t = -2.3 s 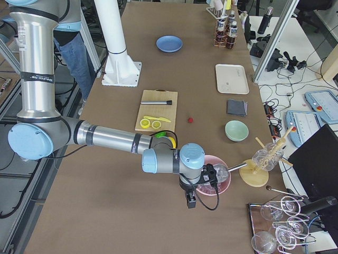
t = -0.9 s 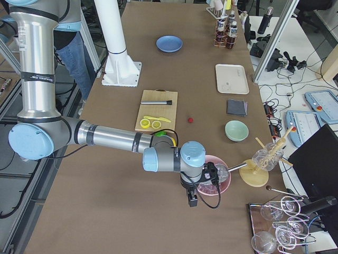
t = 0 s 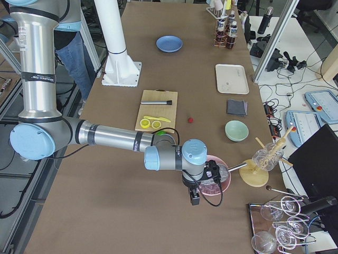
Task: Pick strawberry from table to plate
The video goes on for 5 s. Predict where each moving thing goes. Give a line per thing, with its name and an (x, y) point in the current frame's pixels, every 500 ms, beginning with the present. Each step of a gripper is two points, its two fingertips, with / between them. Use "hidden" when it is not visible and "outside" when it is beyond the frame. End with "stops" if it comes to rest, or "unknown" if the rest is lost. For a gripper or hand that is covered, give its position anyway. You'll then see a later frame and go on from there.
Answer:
robot's left gripper: outside outside/(195, 0) (196, 8)/(193, 9) (188, 18)/(185, 19) (183, 25)/(181, 26) (179, 30)/(176, 32) (175, 36)/(173, 38) (174, 38)/(172, 39) stops
robot's right gripper: (188, 182)/(193, 201) (193, 176)/(199, 195) (194, 168)/(200, 186) (197, 156)/(200, 174) (196, 150)/(198, 167) (194, 149)/(196, 166) stops

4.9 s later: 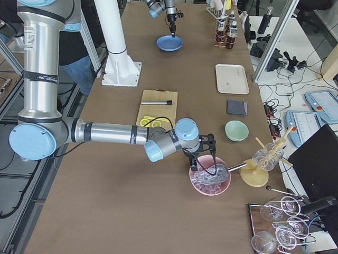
blue plate: (170, 43) (177, 53) (184, 62) (188, 69) (188, 72) (188, 75) stops
robot's left gripper: (173, 39)/(173, 39) (179, 45)/(179, 45) (186, 55)/(186, 55) (192, 64)/(192, 64) (190, 67)/(190, 67) (190, 66)/(189, 68) (195, 51)/(193, 54) (200, 26)/(197, 30) (199, 5)/(196, 9) (195, 0)/(192, 4) (194, 0)/(192, 3)
robot's right gripper: (193, 150)/(195, 167) (193, 150)/(195, 167) (193, 150)/(194, 167) (192, 150)/(194, 167) (192, 150)/(194, 167) (192, 150)/(194, 167) (194, 146)/(195, 163) (200, 129)/(201, 143) (200, 113)/(199, 125) (195, 111)/(194, 123) (193, 113)/(192, 124)

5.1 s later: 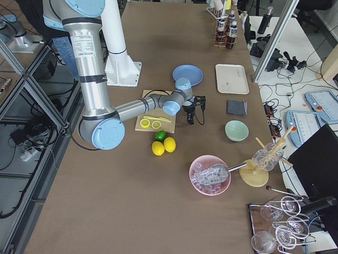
red strawberry: (190, 120) (191, 107) (191, 94) (190, 84) (188, 78) (186, 76) (186, 75) (187, 76) (188, 76) hidden hidden
robot's left gripper: (194, 0)/(192, 3) outside/(192, 3) outside/(192, 3) outside/(191, 3) (192, 0)/(190, 3) (192, 0)/(190, 3) (192, 0)/(190, 3) (191, 0)/(189, 4) (190, 1)/(188, 4) (189, 0)/(187, 4) outside/(185, 3)
robot's right gripper: (193, 114)/(192, 124) (193, 117)/(192, 120) (194, 96)/(193, 99) (194, 82)/(192, 85) (191, 77)/(189, 79) (189, 75)/(187, 77) (190, 75)/(188, 77) (191, 76)/(187, 80) (193, 71)/(187, 78) (202, 75)/(196, 83) (205, 96)/(203, 106)

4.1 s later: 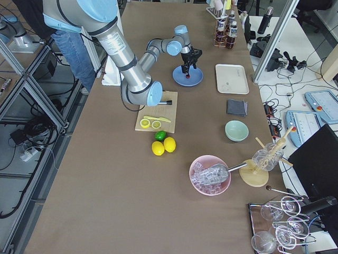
robot's right gripper: (195, 70)/(189, 77) (204, 81)/(199, 89) (205, 103)/(204, 113) (198, 130)/(201, 143) (188, 150)/(191, 166) (180, 169)/(181, 187) (178, 171)/(178, 190) stops

